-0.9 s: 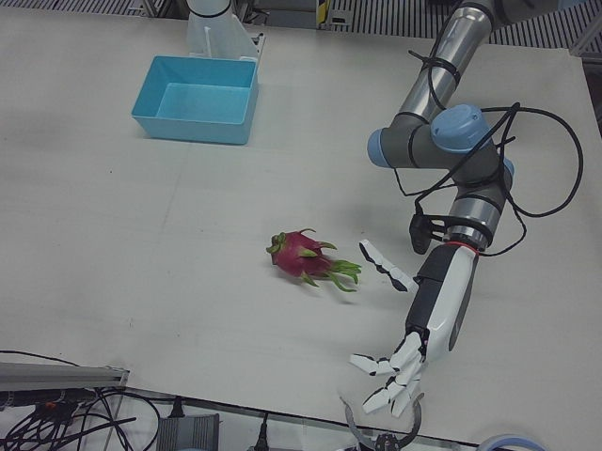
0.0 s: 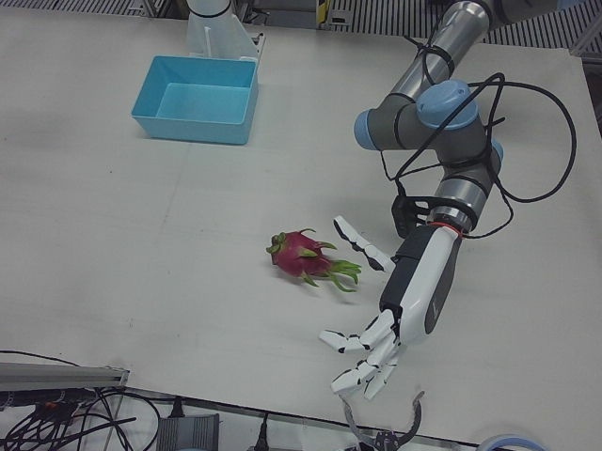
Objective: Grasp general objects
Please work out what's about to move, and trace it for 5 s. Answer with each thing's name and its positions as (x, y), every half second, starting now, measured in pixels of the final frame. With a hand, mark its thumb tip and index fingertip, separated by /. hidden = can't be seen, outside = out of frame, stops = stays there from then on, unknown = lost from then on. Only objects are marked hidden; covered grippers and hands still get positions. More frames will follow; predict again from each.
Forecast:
pink dragon fruit: (306, 257) (306, 257) (306, 257) (306, 257) (306, 257) (306, 259) (306, 263) (303, 261) (295, 249) (277, 228) (232, 179)
five-fingered robot hand: (337, 219)/(321, 335) (289, 194)/(266, 289) (277, 196)/(249, 284) (264, 198)/(231, 278) (281, 214)/(247, 278) (295, 226)/(260, 280) (304, 233)/(270, 285) (307, 234)/(274, 284) (299, 227)/(270, 274) (282, 209)/(251, 256) (239, 160)/(199, 206)

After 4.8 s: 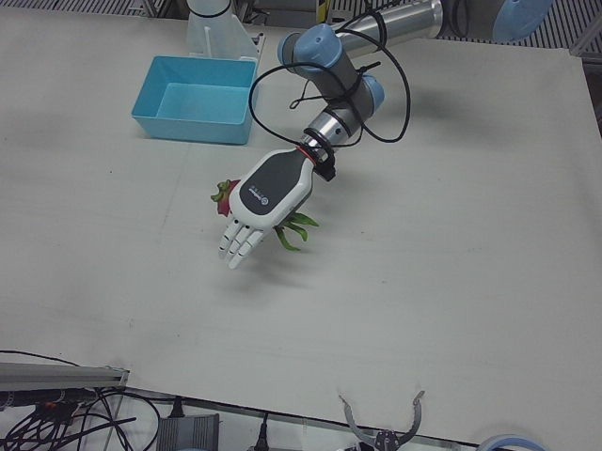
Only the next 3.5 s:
pink dragon fruit: (256, 207) (196, 137) (137, 67) (157, 62) (180, 62) (185, 64) (180, 81) (175, 98)
five-fingered robot hand: (263, 188)/(225, 237) (202, 119)/(159, 161) (141, 50)/(94, 85) (161, 44)/(115, 76) (185, 44)/(139, 76) (189, 34)/(143, 70) (183, 19)/(140, 65) (176, 5)/(136, 61)

